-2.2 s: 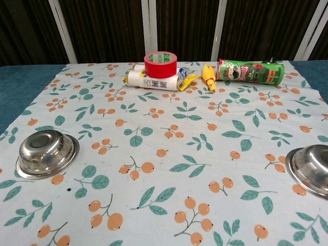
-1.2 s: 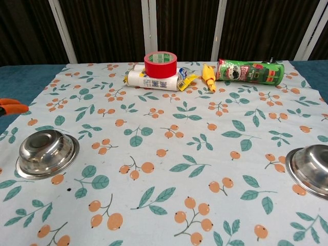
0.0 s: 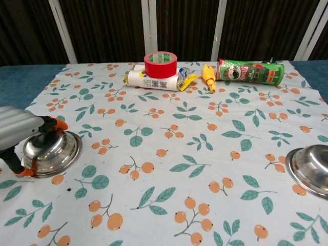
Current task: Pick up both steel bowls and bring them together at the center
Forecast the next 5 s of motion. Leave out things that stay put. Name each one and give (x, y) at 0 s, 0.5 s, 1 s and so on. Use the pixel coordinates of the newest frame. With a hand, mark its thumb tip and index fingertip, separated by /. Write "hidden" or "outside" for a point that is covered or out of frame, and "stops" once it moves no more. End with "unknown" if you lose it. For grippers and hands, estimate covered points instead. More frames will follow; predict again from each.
steel bowl: (52, 153) (50, 133) (26, 105) (23, 97) (25, 100) (27, 103) (29, 105) (30, 105) (36, 96) (57, 81) (86, 64)
steel bowl: (317, 172) (317, 172) (317, 172) (317, 172) (318, 174) (320, 179) (320, 178) (316, 173) (317, 133) (315, 85) (296, 67)
left robot hand: (34, 173)/(68, 128) (32, 155)/(66, 105) (8, 131)/(41, 72) (5, 124)/(38, 63) (6, 127)/(39, 66) (7, 129)/(41, 69) (9, 131)/(43, 71) (11, 131)/(45, 71) (22, 124)/(53, 62) (46, 113)/(72, 39) (78, 101)/(98, 16)
right robot hand: outside outside (327, 164)/(319, 115) (327, 187)/(302, 145) (327, 191)/(296, 147) (327, 194)/(293, 151) (327, 193)/(293, 151) (327, 188)/(291, 147) (327, 152)/(295, 104) (314, 98)/(298, 56) (301, 53)/(305, 45)

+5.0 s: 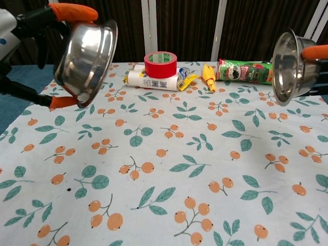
steel bowl: (86, 64) (115, 68) (133, 63) (146, 66) (139, 65) (133, 57) (142, 63) (148, 66) (143, 66) (126, 85) (114, 121)
steel bowl: (296, 67) (263, 60) (228, 64) (190, 68) (179, 65) (200, 63) (189, 65) (181, 62) (197, 63) (228, 85) (239, 118)
left robot hand: (78, 101)/(98, 16) (104, 103)/(127, 22) (121, 103)/(144, 13) (134, 106)/(162, 15) (131, 108)/(162, 13) (125, 103)/(159, 4) (132, 105)/(168, 11) (137, 109)/(176, 15) (132, 110)/(174, 16) (113, 119)/(154, 45) (95, 145)/(139, 93)
right robot hand: (301, 53)/(305, 45) (271, 37)/(276, 44) (232, 38)/(239, 50) (194, 42)/(204, 57) (186, 39)/(195, 58) (209, 40)/(214, 58) (199, 40)/(206, 59) (191, 35)/(200, 56) (206, 41)/(213, 53) (233, 83)/(228, 64) (245, 137)/(225, 92)

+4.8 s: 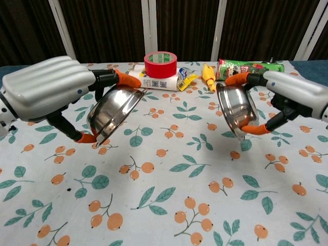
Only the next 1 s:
steel bowl: (115, 114) (111, 135) (110, 151)
steel bowl: (237, 110) (243, 134) (243, 152)
left robot hand: (97, 139)/(141, 85) (91, 157)/(135, 108) (86, 173)/(127, 122)
right robot hand: (241, 129)/(225, 83) (253, 153)/(226, 112) (253, 171)/(226, 129)

